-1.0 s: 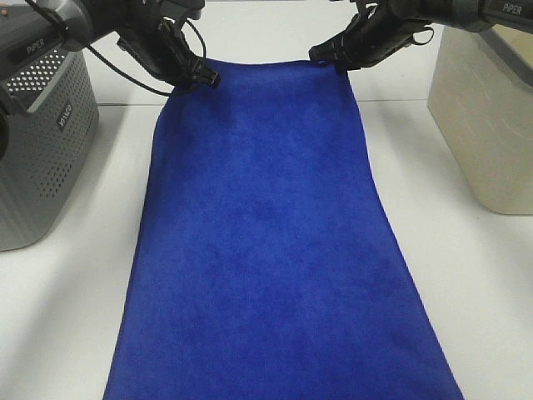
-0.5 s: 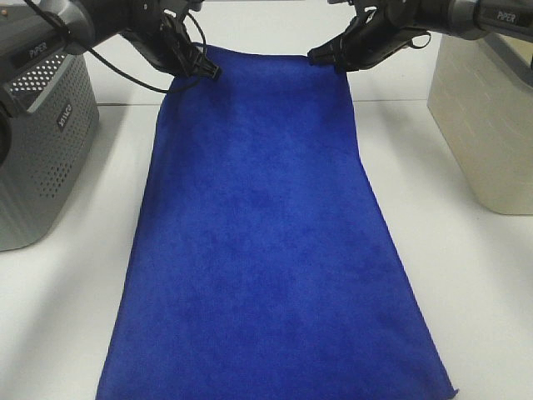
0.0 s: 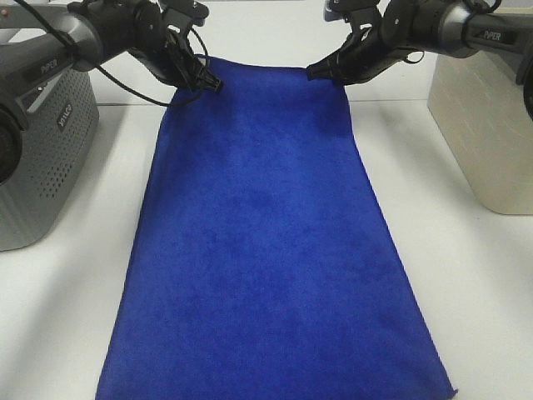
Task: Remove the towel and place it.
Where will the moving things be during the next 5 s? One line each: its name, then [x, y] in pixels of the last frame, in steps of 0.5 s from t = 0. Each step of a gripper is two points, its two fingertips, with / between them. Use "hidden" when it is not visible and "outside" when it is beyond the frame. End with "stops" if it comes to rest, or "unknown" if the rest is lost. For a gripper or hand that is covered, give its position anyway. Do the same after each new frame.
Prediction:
blue towel: [266, 253] [267, 257] [267, 259] [267, 264] stops
left gripper: [218, 90]/[222, 84] [220, 107]/[223, 101] [221, 110]/[224, 104] [222, 113]/[226, 107] [204, 118]/[216, 102] [142, 75]/[196, 88] outside outside outside outside outside
right gripper: [307, 71]/[310, 78] [306, 74]/[309, 80] [306, 81]/[308, 87] [306, 91]/[318, 104] [317, 79]/[330, 97] [352, 75]/[400, 71] outside [462, 4]/[531, 10] outside outside outside

